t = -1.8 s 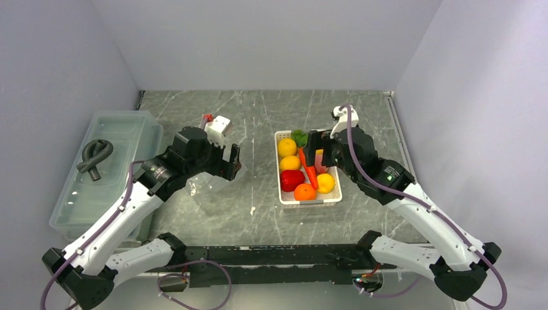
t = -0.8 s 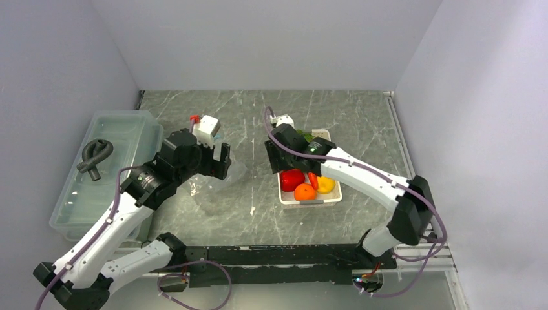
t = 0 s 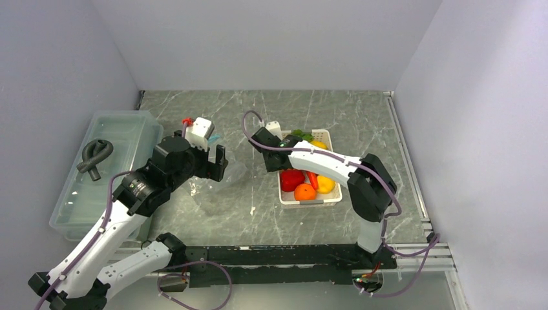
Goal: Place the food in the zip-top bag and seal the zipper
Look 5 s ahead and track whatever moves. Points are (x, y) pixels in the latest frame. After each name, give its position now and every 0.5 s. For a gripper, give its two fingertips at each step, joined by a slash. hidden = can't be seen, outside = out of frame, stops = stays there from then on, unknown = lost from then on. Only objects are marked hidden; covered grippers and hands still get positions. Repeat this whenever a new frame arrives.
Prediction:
white plastic basket: (307, 168) (309, 164) (313, 160) stops
orange tangerine: (305, 193) (307, 189) (312, 185) stops
yellow lemon: (325, 183) (327, 180) (331, 175) (334, 173) (335, 173) hidden hidden hidden (335, 173) stops
red bell pepper: (292, 180) (293, 178) (298, 174) (301, 173) (301, 173) (301, 173) (301, 173) hidden (301, 173) (301, 173) hidden
carrot with green leaves: (306, 161) (306, 158) (310, 154) stops
robot's left gripper: (201, 151)/(227, 161) (201, 151)/(227, 161) (202, 152)/(228, 162) (203, 152)/(229, 162) (189, 150)/(217, 157) (163, 152)/(192, 152) (142, 155)/(172, 148) stops
robot's right gripper: (274, 166)/(280, 164) (279, 164)/(280, 163) (282, 160)/(284, 160) (282, 159)/(289, 157) (260, 157)/(275, 152) (225, 166)/(243, 158) (198, 172)/(218, 162) (199, 180)/(219, 169) (206, 181)/(219, 173) (221, 181)/(221, 181) (219, 175)/(219, 175)

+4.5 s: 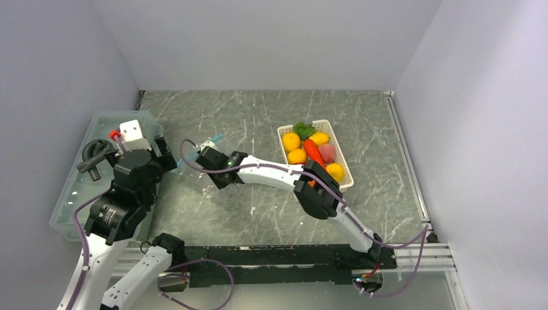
clear zip-top bag with blue zipper: (211, 169) (210, 164) (216, 156) (241, 146) (254, 150) (268, 155) (272, 164) (266, 169) (259, 171) (255, 172) (249, 170)
robot's left gripper: (135, 157)/(165, 148) (138, 156)/(167, 148) (139, 155)/(169, 147) (147, 153)/(176, 146) (170, 147)/(199, 145) (201, 149)/(223, 148) (215, 146)/(228, 141) (224, 155)/(231, 150) (227, 162)/(232, 158) (228, 167)/(230, 165) (226, 168)/(226, 168)
robot's right gripper: (222, 182)/(222, 182) (219, 174)/(219, 174) (233, 169)/(233, 168) (260, 166)/(260, 165) (277, 170)/(277, 170) (291, 178)/(291, 178) (297, 186)/(297, 185) (291, 189)/(291, 189) (285, 190)/(285, 189) (282, 188)/(282, 188) (279, 184)/(280, 183)

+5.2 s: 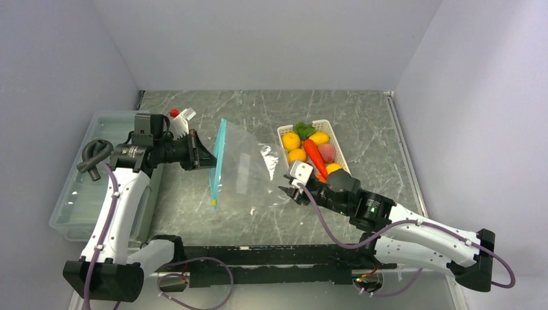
clear zip-top bag with blue zipper: (244, 168) (208, 163) (210, 162) (213, 160) (217, 158) (217, 158) (215, 160) stops
robot's left gripper: (220, 164)/(220, 164) (203, 155)/(203, 155) (205, 157)/(205, 157) (207, 156)/(207, 156) (211, 153)/(211, 153) (209, 150)/(209, 150) (195, 149)/(195, 149) (190, 145)/(190, 145) (192, 144)/(192, 144) (199, 145)/(199, 145) (200, 149)/(200, 149)
robot's right gripper: (279, 186)/(284, 176) (268, 171)/(281, 154) (248, 157)/(266, 143) (229, 149)/(248, 142) (216, 145)/(234, 139) (226, 146)/(232, 145) (241, 150)/(242, 150) (243, 154)/(244, 153) (243, 154)/(244, 154) (243, 159)/(243, 159) (242, 156)/(250, 155)

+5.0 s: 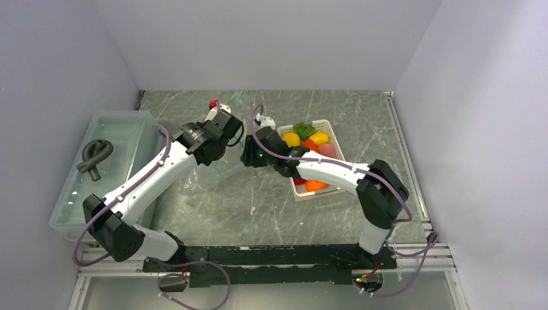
orange tangerine: (316, 183) (316, 183) (316, 183) (316, 183) (316, 183) (316, 183) (316, 183) (316, 181) (315, 175) (301, 163) (274, 155)
robot's right gripper: (242, 158)/(250, 157) (244, 146)/(254, 145) (279, 142)/(291, 139) (300, 159)/(315, 156) (307, 175)/(327, 173) (305, 180)/(326, 179) (306, 182)/(325, 182) (307, 177)/(327, 177) (308, 171)/(328, 171) (295, 158)/(314, 158) (266, 154)/(284, 149)

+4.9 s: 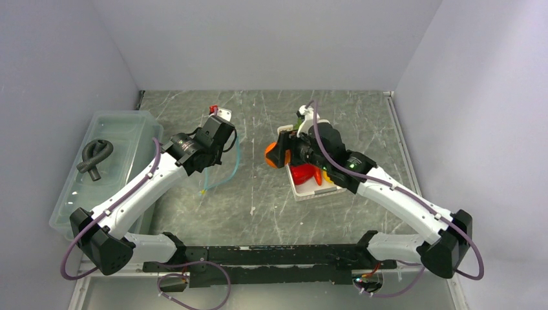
orange tangerine: (277, 155) (254, 153) (237, 155) (231, 160) (222, 175) (197, 172) stops
robot's right gripper: (268, 154)/(286, 149) (244, 154)/(261, 147) (227, 156)/(244, 148) (221, 162)/(237, 154) (218, 165)/(237, 155) (226, 160)/(247, 149) (259, 155)/(283, 146) (299, 160)/(324, 154) (314, 168)/(338, 162) (320, 173)/(342, 166) (321, 173)/(342, 165)

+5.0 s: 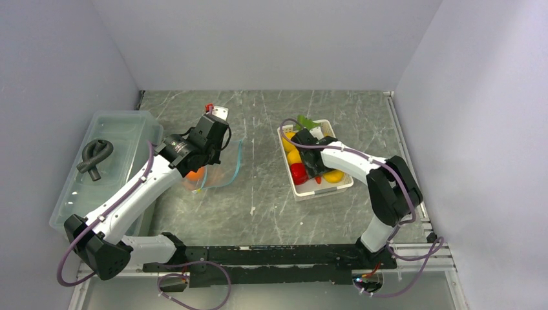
yellow lemon: (333, 174) (333, 174) (326, 166) (319, 159) (309, 153) (290, 151) (271, 153) (253, 156) (234, 159) (228, 166) (224, 170)
robot's right gripper: (321, 173)/(342, 165) (322, 173)/(341, 166) (324, 170)/(340, 164) (310, 155)/(329, 151) (302, 150)/(321, 146) (283, 154)/(299, 146) (266, 174)/(274, 161) (244, 177)/(253, 163) (228, 162)/(241, 151) (226, 160)/(240, 152) (223, 158)/(243, 149)

